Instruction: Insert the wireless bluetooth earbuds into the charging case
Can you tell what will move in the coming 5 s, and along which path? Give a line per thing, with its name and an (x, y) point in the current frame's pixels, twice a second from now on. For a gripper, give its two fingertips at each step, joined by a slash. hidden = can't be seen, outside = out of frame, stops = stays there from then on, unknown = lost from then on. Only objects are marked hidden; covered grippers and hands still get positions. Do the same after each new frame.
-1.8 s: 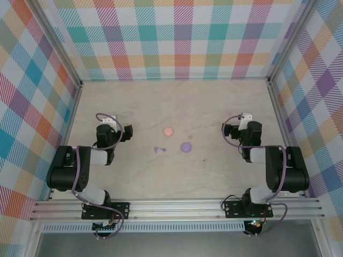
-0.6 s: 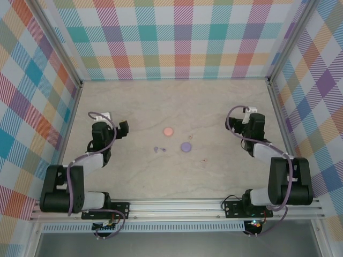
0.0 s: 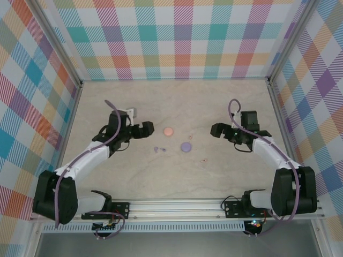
robot's left gripper: (136, 128)/(152, 126) (171, 138)/(180, 139) (177, 141)/(183, 141) (178, 143)/(183, 143) (175, 145)/(182, 144) (176, 146)/(182, 145) (177, 146)/(183, 144) (179, 148)/(184, 146) (181, 147)/(185, 145) (182, 146)/(185, 144) (183, 145)/(185, 143)
robot's right gripper: (212, 131)/(227, 135) (199, 143)/(205, 145) (191, 151)/(194, 152) (190, 148)/(192, 149) (190, 148)/(194, 149) (188, 145)/(192, 146) stops

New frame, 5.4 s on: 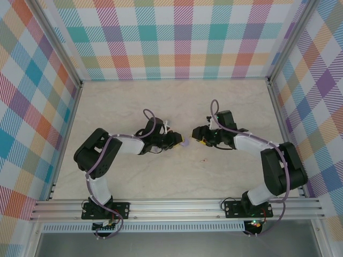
purple charging case: (184, 141) (186, 128) (187, 126) (188, 126) (188, 124) stops
robot's left gripper: (181, 142)/(183, 140) (183, 128)/(185, 126) (184, 126)/(186, 125) (186, 126)/(188, 125) (186, 125)/(188, 124) (185, 125)/(187, 124) (186, 127)/(189, 126) (188, 128)/(190, 127) (188, 128)/(190, 127) (190, 128)/(191, 128) (187, 124)/(188, 125)
robot's right gripper: (191, 136)/(197, 139) (193, 129)/(197, 132) (192, 125)/(194, 128) (188, 126)/(190, 128) (188, 126)/(189, 127) (189, 125)/(190, 126) (190, 126)/(191, 126) (190, 127)/(191, 127) (191, 127)/(192, 127) (192, 126)/(195, 126) (196, 125)/(201, 124)

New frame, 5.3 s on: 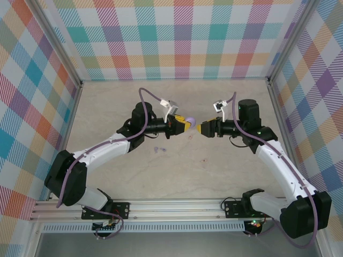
purple charging case: (190, 123) (190, 125) (189, 127) (189, 130) (189, 130) (188, 130) (181, 127) stops
robot's left gripper: (188, 123)/(190, 125) (189, 125)/(190, 128) (188, 128)/(189, 131) (188, 131)/(188, 134) (188, 132)/(189, 135) (187, 131)/(187, 134) (179, 129)/(180, 132) stops
robot's right gripper: (197, 127)/(202, 124) (194, 128)/(200, 124) (193, 129)/(200, 125) (194, 127)/(201, 123) (194, 126)/(202, 122) (203, 120)/(216, 118) (193, 128)/(204, 129) (172, 143)/(178, 143) (160, 146)/(164, 146) (156, 149)/(161, 150) (160, 150)/(166, 150)

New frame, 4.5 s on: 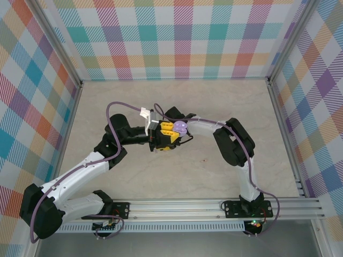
purple earbud: hidden hidden (166, 150) (167, 150) (168, 150) (183, 149) (189, 149) stops
robot's right gripper: (156, 149)/(161, 149) (160, 150)/(165, 150) (167, 149)/(174, 148) (163, 149)/(170, 148) (165, 151)/(169, 150) (180, 150)/(183, 149) (184, 149)/(190, 148) (184, 143)/(186, 143) (185, 143)/(186, 143) (189, 146)/(191, 146) (191, 150)/(194, 150)

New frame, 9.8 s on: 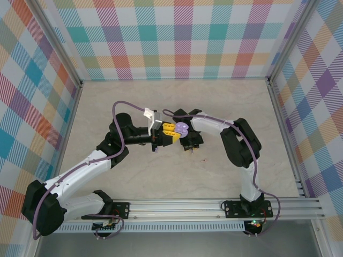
purple earbud: (191, 150) (198, 147) (202, 145) hidden hidden hidden (187, 127) stops
robot's left gripper: (179, 131)/(179, 134) (179, 129)/(180, 132) (179, 130)/(180, 132) (178, 129)/(180, 131) (178, 132)/(179, 134) (179, 130)/(181, 132) (181, 127)/(182, 129) (182, 127)/(183, 129) (183, 125)/(184, 127) stops
robot's right gripper: (189, 149)/(192, 149) (193, 148)/(196, 147) (198, 139)/(202, 139) (197, 132)/(201, 132) (195, 126)/(199, 125) (187, 120)/(190, 118) (184, 117)/(188, 115) stops

